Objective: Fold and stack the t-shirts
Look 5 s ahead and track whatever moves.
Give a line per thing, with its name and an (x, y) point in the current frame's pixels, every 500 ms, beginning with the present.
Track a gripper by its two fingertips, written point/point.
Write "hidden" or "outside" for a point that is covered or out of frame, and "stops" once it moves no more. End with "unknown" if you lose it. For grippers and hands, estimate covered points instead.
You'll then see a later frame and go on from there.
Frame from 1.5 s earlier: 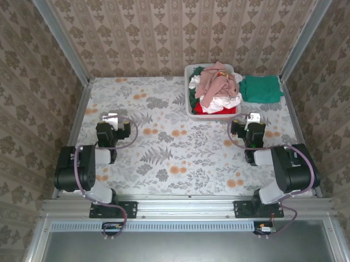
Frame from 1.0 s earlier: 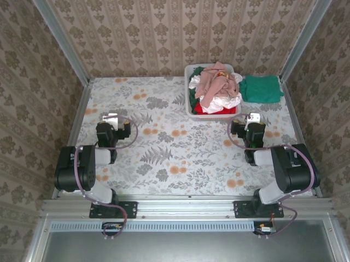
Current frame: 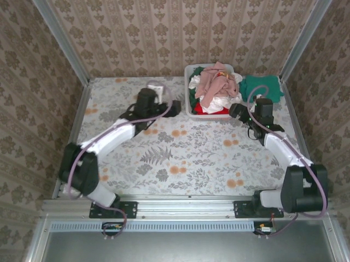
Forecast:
white plastic laundry basket: (212, 92) (199, 95) (187, 98) (137, 94) (118, 93) (113, 91) stops
pink printed t-shirt: (217, 83) (204, 87) (191, 90) (139, 86) (121, 85) (116, 82) (116, 82) (116, 82) (118, 80) (148, 68) (198, 134)
crumpled white t-shirt: (217, 95) (205, 98) (192, 101) (142, 97) (124, 96) (118, 93) (118, 93) (118, 93) (118, 93) (117, 91) (116, 89)
robot's left gripper: (161, 103)/(178, 104) (183, 102)/(191, 101) (178, 104)/(180, 104) (114, 108)/(116, 107) (94, 107)/(96, 106) (82, 101)/(92, 97) (114, 83)/(131, 82) (125, 90)/(131, 89) (127, 84)/(127, 84) (152, 44)/(152, 44) (173, 71)/(188, 79)
robot's right gripper: (234, 108)/(250, 116) (230, 111)/(246, 119) (233, 108)/(249, 115) (223, 112)/(240, 117) (219, 113)/(235, 117) (214, 115)/(231, 119) (210, 118)/(227, 121) (211, 121)/(227, 124) (209, 122)/(226, 125) (214, 118)/(231, 120) (226, 114)/(245, 117)

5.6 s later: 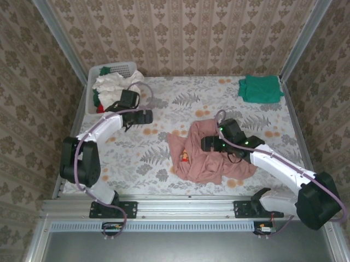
pink printed t-shirt: (209, 153) (209, 153) (209, 153) (209, 153) (209, 153) (210, 153) (211, 153) (211, 153) (212, 152) (181, 105) (172, 83)
robot's left gripper: (131, 119)/(149, 118) (105, 126)/(122, 121) (90, 125)/(106, 117) (87, 122)/(104, 114) (120, 113)/(139, 112) (156, 130)/(172, 139) (190, 163)/(198, 178) (193, 164)/(194, 166) (179, 146)/(180, 146) (133, 57)/(133, 57) (106, 54)/(106, 54)
robot's right gripper: (204, 144)/(222, 143) (208, 156)/(225, 154) (207, 160)/(223, 157) (206, 158)/(222, 156) (209, 148)/(210, 148) (212, 133)/(222, 133) (223, 148)/(236, 149) (231, 141)/(233, 141) (235, 129)/(235, 129) (215, 71)/(216, 71) (239, 69)/(241, 69)

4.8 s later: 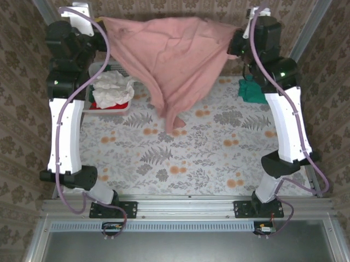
pink printed t-shirt: (169, 60) (176, 116) (175, 120) (176, 121) (177, 122) (178, 122) (178, 122) stops
robot's left gripper: (100, 21)/(101, 21) (119, 126)/(127, 129) (129, 120)/(142, 122) (148, 128)/(160, 129) (139, 132)/(152, 132) (140, 146)/(155, 145) (136, 162)/(148, 161) (144, 173)/(154, 173) (146, 141)/(159, 138) (149, 149)/(162, 148) (148, 163)/(161, 163)
robot's right gripper: (238, 34)/(239, 34) (231, 127)/(243, 128) (210, 137)/(222, 137) (212, 144)/(214, 144) (216, 165)/(218, 164) (211, 145)/(221, 144) (218, 169)/(228, 169) (210, 137)/(220, 138) (203, 151)/(214, 151) (221, 146)/(233, 149) (203, 159)/(214, 160)

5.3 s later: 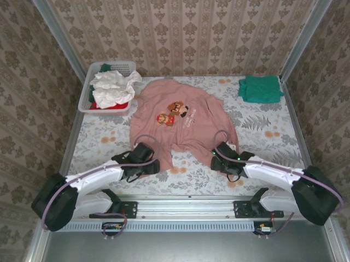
pink printed t-shirt: (180, 124) (181, 129) (182, 134) (182, 138) (182, 138) (183, 140) stops
robot's left gripper: (143, 168)/(156, 168) (132, 187)/(144, 185) (136, 135)/(153, 132) (144, 126)/(158, 124) (146, 135)/(158, 133) (146, 136)/(159, 135) (147, 137)/(163, 135) (155, 87)/(170, 88) (162, 98)/(167, 98) (163, 93)/(166, 93) (155, 118)/(170, 120)
robot's right gripper: (215, 164)/(227, 166) (212, 137)/(225, 140) (208, 111)/(214, 112) (227, 115)/(231, 117) (215, 108)/(222, 110) (229, 109)/(229, 109) (237, 114)/(247, 117) (214, 126)/(227, 127) (207, 144)/(219, 145) (207, 145)/(219, 147) (209, 147)/(221, 149)

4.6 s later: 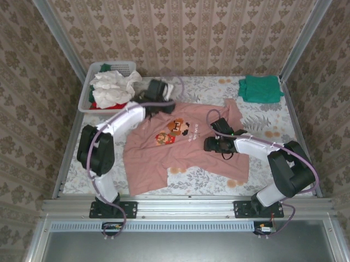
white plastic laundry basket: (108, 88) (108, 88) (108, 88) (108, 88) (108, 88) (108, 88) (108, 88) (108, 88) (108, 88) (105, 88) (95, 90)
crumpled white t-shirt: (113, 88) (113, 88) (113, 88) (113, 88) (113, 88) (113, 88) (113, 88) (113, 88) (113, 88) (110, 89) (100, 90)
robot's left gripper: (168, 104)/(172, 106) (152, 101)/(170, 102) (159, 100)/(172, 101) (165, 88)/(165, 88) (154, 73)/(170, 78) (137, 110)/(156, 113) (137, 151)/(154, 153) (138, 158)/(155, 157) (131, 139)/(150, 136) (142, 101)/(158, 98) (128, 97)/(143, 93)
robot's right gripper: (207, 147)/(219, 148) (209, 147)/(221, 148) (209, 146)/(221, 148) (209, 146)/(221, 147) (210, 145)/(222, 147) (219, 137)/(230, 140) (219, 120)/(230, 124) (219, 105)/(228, 108) (225, 102)/(235, 106) (213, 104)/(225, 108) (207, 120)/(219, 123)

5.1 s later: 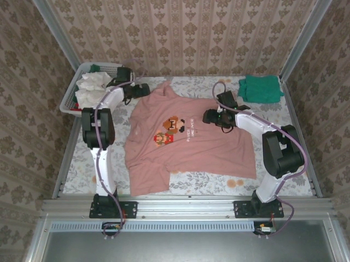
robot's left gripper: (131, 96)/(147, 92) (150, 85)/(165, 85) (139, 100)/(146, 99) (145, 89)/(157, 90) (158, 93)/(169, 94) (174, 90)/(183, 90) (167, 91)/(177, 90) (162, 91)/(172, 88) (173, 91)/(182, 88) (167, 91)/(177, 88) (158, 88)/(168, 86)
robot's right gripper: (206, 120)/(218, 123) (207, 132)/(219, 135) (207, 135)/(220, 138) (207, 138)/(220, 141) (212, 145)/(225, 149) (213, 143)/(226, 147) (213, 142)/(226, 146) stops

